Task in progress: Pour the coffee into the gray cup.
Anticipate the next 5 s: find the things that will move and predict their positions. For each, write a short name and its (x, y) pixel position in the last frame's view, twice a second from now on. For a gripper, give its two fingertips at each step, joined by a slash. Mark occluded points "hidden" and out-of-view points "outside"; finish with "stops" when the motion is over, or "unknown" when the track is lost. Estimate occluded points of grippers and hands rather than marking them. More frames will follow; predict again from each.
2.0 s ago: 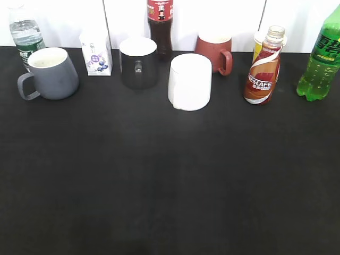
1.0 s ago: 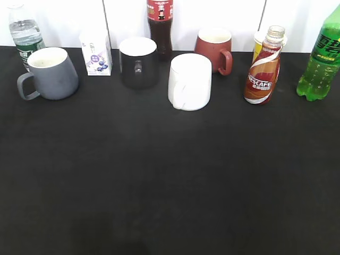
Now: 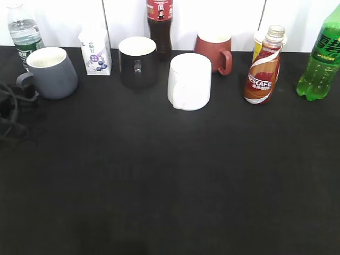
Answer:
gray cup: (51, 74) (47, 75) (53, 71) (66, 63) (90, 93) (101, 108) (101, 107) (101, 106) (101, 104) (101, 102) (106, 111)
Nescafe coffee bottle: (264, 69) (264, 69) (264, 69) (264, 69) (264, 69) (264, 69) (264, 69) (264, 69) (264, 69) (273, 55) (226, 48)
robot's left gripper: (11, 90)/(30, 90) (11, 75)/(23, 75) (5, 62)/(7, 62) (31, 45)/(33, 46) (78, 86)/(80, 87) (77, 86)/(79, 87) (77, 86)/(79, 87) (77, 83)/(79, 84) (76, 81)/(79, 82) (76, 81)/(79, 82) (88, 86)/(90, 87)
robot's right gripper: outside outside outside outside outside outside (289, 59)/(313, 56) (260, 91)/(291, 90) (242, 79)/(267, 77) (247, 74)/(270, 70) (174, 58)/(199, 43)

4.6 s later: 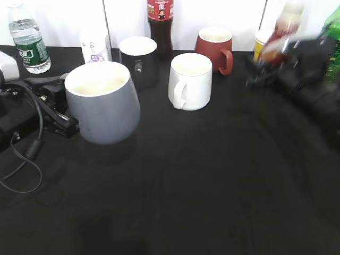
gray cup: (101, 102) (107, 112) (113, 122) (115, 129) (117, 132) stops
Nescafe coffee bottle: (278, 47) (219, 49) (161, 50) (156, 55) stops
robot's left gripper: (76, 81)/(79, 82) (89, 86)/(91, 88) (93, 92)/(95, 93) (97, 97)/(98, 99) (99, 98)/(100, 99) stops
robot's right gripper: (249, 64)/(274, 59) (163, 60)/(187, 42) (161, 76)/(172, 43) (162, 71)/(167, 36) (164, 67)/(166, 31) (164, 60)/(164, 23) stops

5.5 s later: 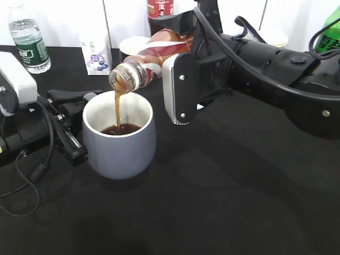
gray cup: (118, 134) (118, 134) (118, 135) (117, 133) (99, 110) (47, 69) (40, 68) (51, 73) stops
Nescafe coffee bottle: (155, 56) (155, 56) (155, 55) (156, 50) (165, 30) (177, 22) (177, 22) (194, 16) (222, 7) (243, 23) (257, 56)
robot's left gripper: (101, 98)/(103, 100) (101, 98)/(103, 100) (101, 98)/(103, 100) (101, 98)/(103, 100) (91, 86)/(93, 87) outside (10, 63)/(12, 63) (16, 70)/(26, 70) outside/(1, 83) outside outside/(0, 72)
robot's right gripper: (165, 58)/(163, 22) (165, 57)/(162, 21) (165, 54)/(161, 18) (163, 56)/(163, 19) (153, 55)/(176, 30) (151, 51)/(177, 34) (151, 51)/(177, 34) (151, 51)/(177, 34) (156, 45)/(183, 31) (246, 38)/(273, 32) (244, 79)/(267, 77)

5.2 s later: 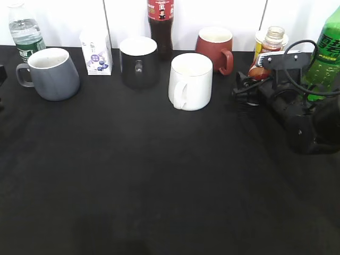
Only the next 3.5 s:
robot's left gripper: outside/(0, 72) outside/(2, 81) outside outside stops
robot's right gripper: (242, 78)/(270, 75) (260, 74)/(290, 69) (284, 119)/(314, 112) outside outside stops

